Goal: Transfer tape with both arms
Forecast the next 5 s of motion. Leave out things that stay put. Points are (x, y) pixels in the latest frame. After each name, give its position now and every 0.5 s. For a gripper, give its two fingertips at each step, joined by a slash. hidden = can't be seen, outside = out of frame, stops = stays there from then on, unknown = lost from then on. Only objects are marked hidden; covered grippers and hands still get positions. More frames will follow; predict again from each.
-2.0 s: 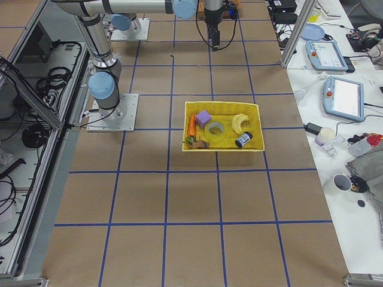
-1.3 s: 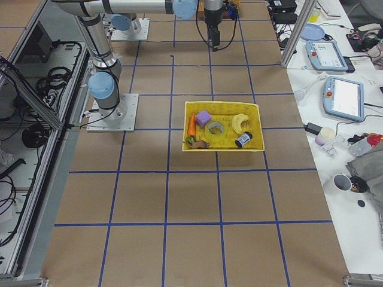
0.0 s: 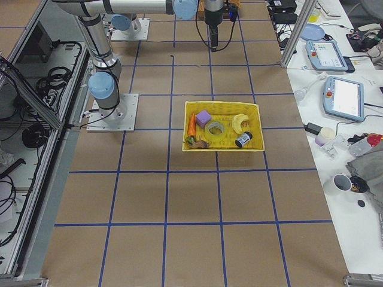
yellow tape roll: (215, 131) (215, 131) (215, 131) (215, 131) (215, 131) (215, 131) (215, 131) (215, 131) (221, 128) (231, 110) (238, 90)
robot's right gripper: (213, 41)/(214, 53) (212, 42)/(213, 54) (212, 44)/(213, 55) (214, 64)/(218, 76) (215, 104)/(224, 118) (216, 124)/(227, 136) (216, 130)/(226, 142) (217, 135)/(224, 143) (226, 136)/(228, 138) (243, 117)/(246, 120) (245, 90)/(246, 93)

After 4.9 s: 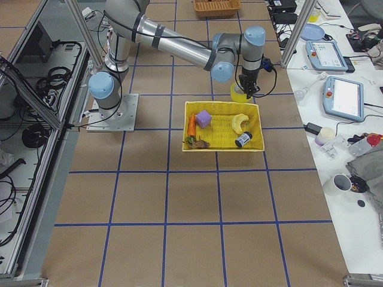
yellow tape roll: (240, 93) (230, 75) (220, 59) (216, 62) (212, 65) stops
robot's left gripper: outside/(211, 4) outside/(211, 4) outside/(211, 4) outside/(211, 4) outside/(211, 4) outside/(213, 4) (217, 5)/(219, 12) (220, 29)/(222, 35) (215, 45)/(217, 52) (210, 54)/(211, 61) (212, 56)/(213, 63)
robot's right gripper: (246, 94)/(248, 97) (233, 69)/(234, 71) (220, 64)/(220, 66) (214, 67)/(214, 69) (217, 61)/(218, 68) (223, 48)/(225, 57) (218, 42)/(220, 52) (210, 35)/(212, 46) stops

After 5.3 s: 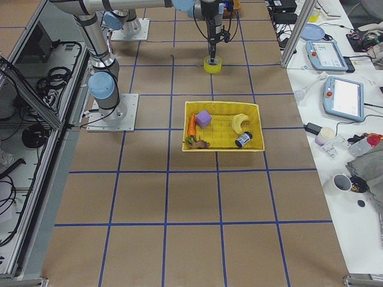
yellow tape roll: (212, 64) (215, 49) (218, 35) hidden hidden hidden hidden hidden hidden hidden hidden
robot's left gripper: (213, 59)/(213, 63) (216, 53)/(216, 55) (219, 31)/(219, 33) (217, 9)/(217, 10) outside outside (214, 1)/(214, 2) outside outside outside/(221, 2) outside/(216, 3)

